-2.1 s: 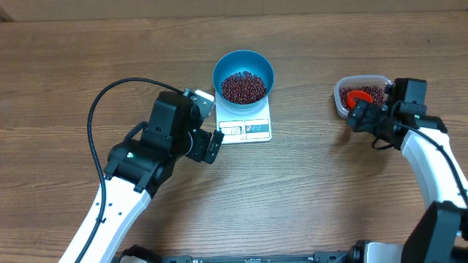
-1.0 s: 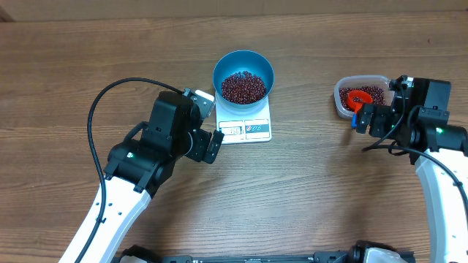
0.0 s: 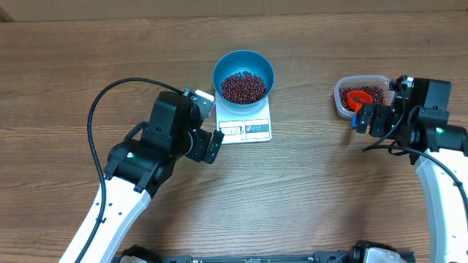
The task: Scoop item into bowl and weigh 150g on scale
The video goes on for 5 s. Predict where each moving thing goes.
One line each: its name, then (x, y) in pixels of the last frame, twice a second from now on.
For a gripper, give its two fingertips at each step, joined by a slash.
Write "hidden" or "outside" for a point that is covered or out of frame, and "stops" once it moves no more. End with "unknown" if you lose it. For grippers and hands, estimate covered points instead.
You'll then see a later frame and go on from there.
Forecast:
robot's left gripper: (183, 119)/(219, 135) (183, 119)/(219, 135) (183, 119)/(219, 135) (182, 120)/(218, 137) (182, 120)/(218, 136) (200, 104)/(234, 121) (222, 105)/(252, 123) (219, 109)/(249, 126) (210, 126)/(242, 136) stops

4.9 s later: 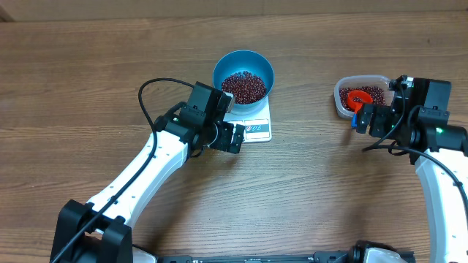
robot's left gripper: (210, 130)/(242, 138) (210, 129)/(242, 138) (201, 106)/(237, 119) (169, 112)/(209, 126) (137, 127)/(180, 138) (134, 141)/(176, 151) (136, 153)/(175, 156) stops

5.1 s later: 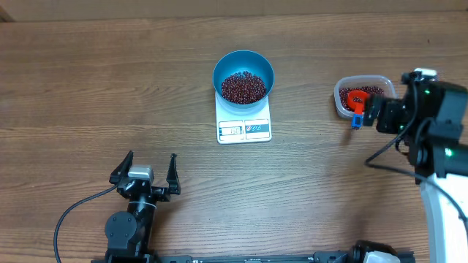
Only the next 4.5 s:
robot's right gripper: (367, 101)/(408, 105) (370, 78)/(418, 72) (353, 116)/(397, 109) (344, 136)/(384, 130) (337, 148)/(374, 143) (337, 149)/(376, 143) (333, 150)/(373, 143) stops

